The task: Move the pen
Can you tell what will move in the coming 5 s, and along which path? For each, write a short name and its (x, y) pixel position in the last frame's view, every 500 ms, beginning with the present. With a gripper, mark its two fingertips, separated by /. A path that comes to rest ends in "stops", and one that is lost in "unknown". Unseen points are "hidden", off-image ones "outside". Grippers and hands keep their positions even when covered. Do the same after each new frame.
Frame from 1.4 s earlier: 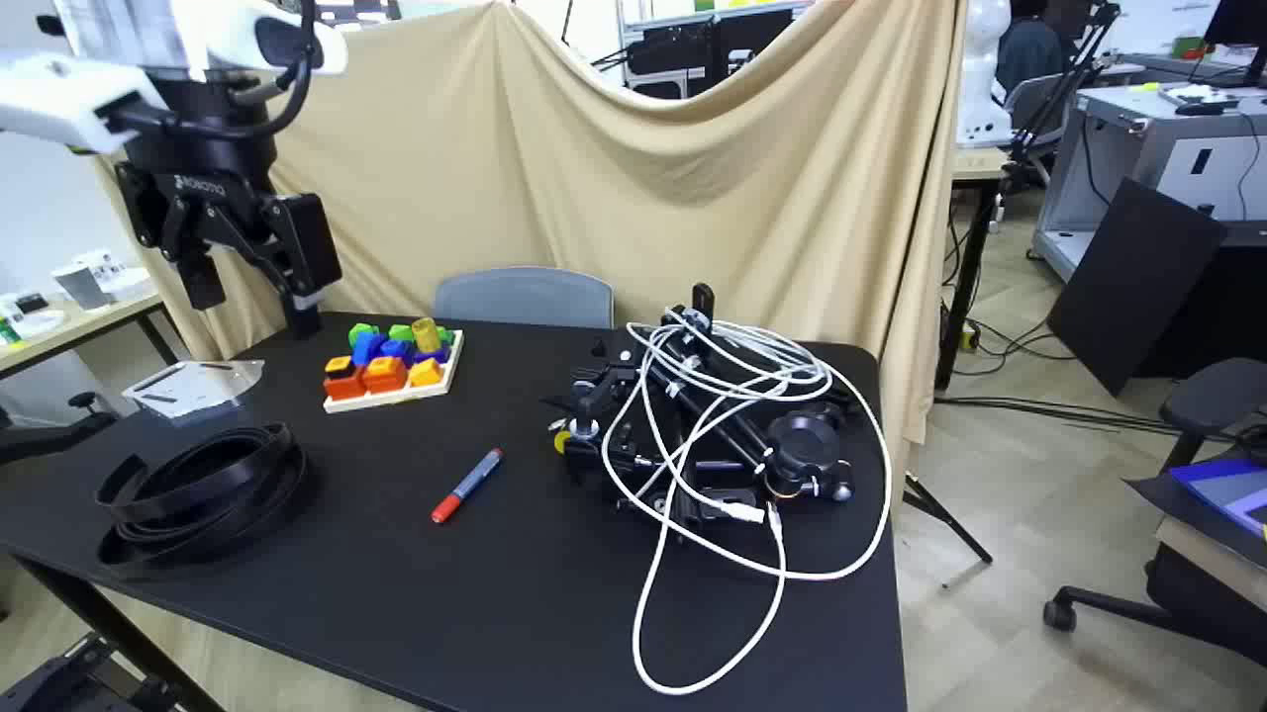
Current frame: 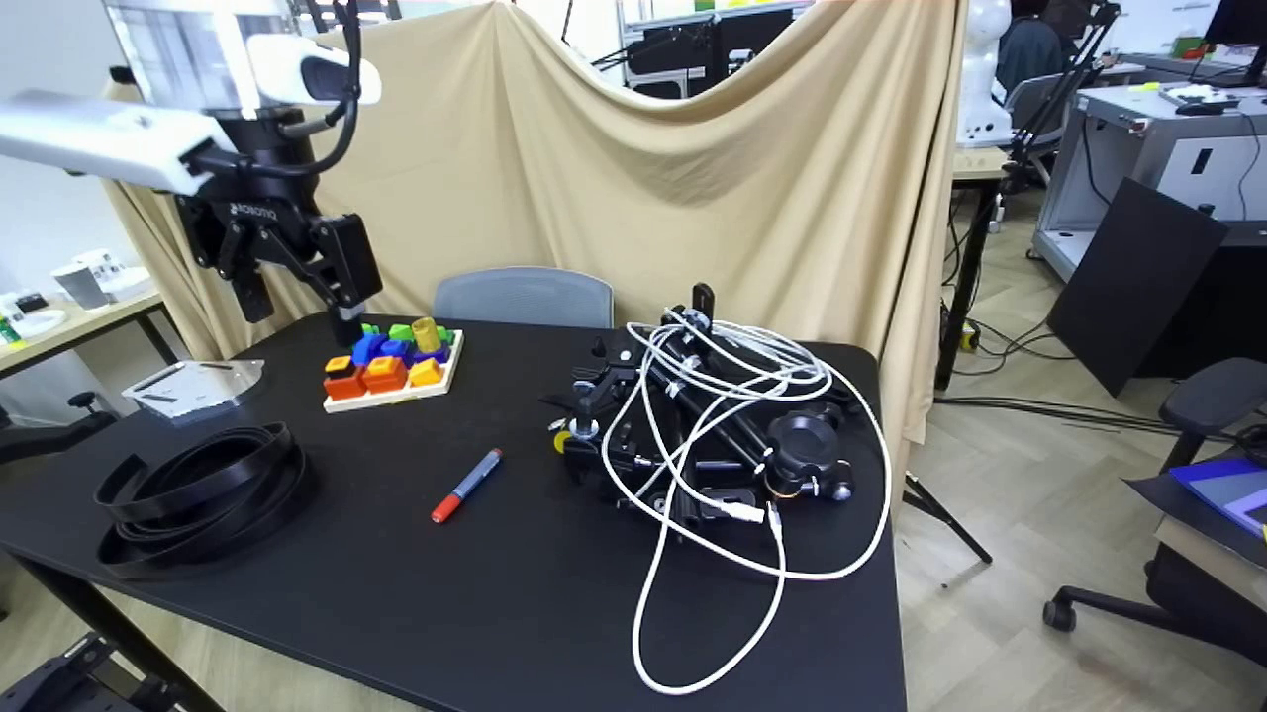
gray pen with red cap: (467, 487) (467, 487) (467, 487) (467, 487) (467, 487) (467, 487) (468, 487) (473, 487) (470, 466) (453, 448) (417, 435)
black two-finger robot gripper: (259, 318)/(350, 342) (329, 369)/(405, 389) (384, 419)/(449, 439) (407, 460)/(468, 481) (424, 475)/(485, 494) (437, 482)/(492, 500) (450, 487)/(486, 496) (467, 485)/(481, 489) (463, 465)/(477, 469) (445, 448)/(459, 452) (409, 433)/(423, 437)

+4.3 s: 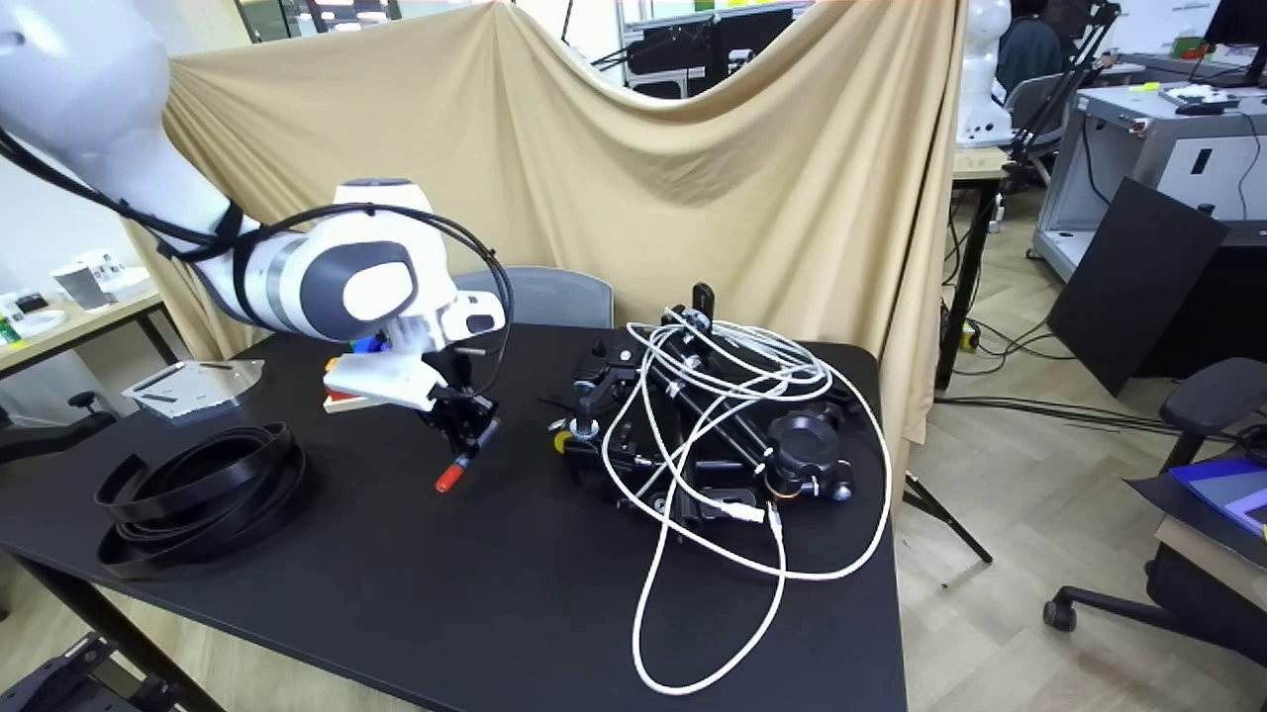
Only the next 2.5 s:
gray pen with red cap: (469, 455) (434, 441) (398, 427) (392, 449) stops
black two-finger robot gripper: (461, 455)/(475, 459) (426, 440)/(439, 444) (390, 425)/(404, 429) (386, 447)/(400, 451) (380, 446)/(397, 450) (366, 437)/(406, 447)

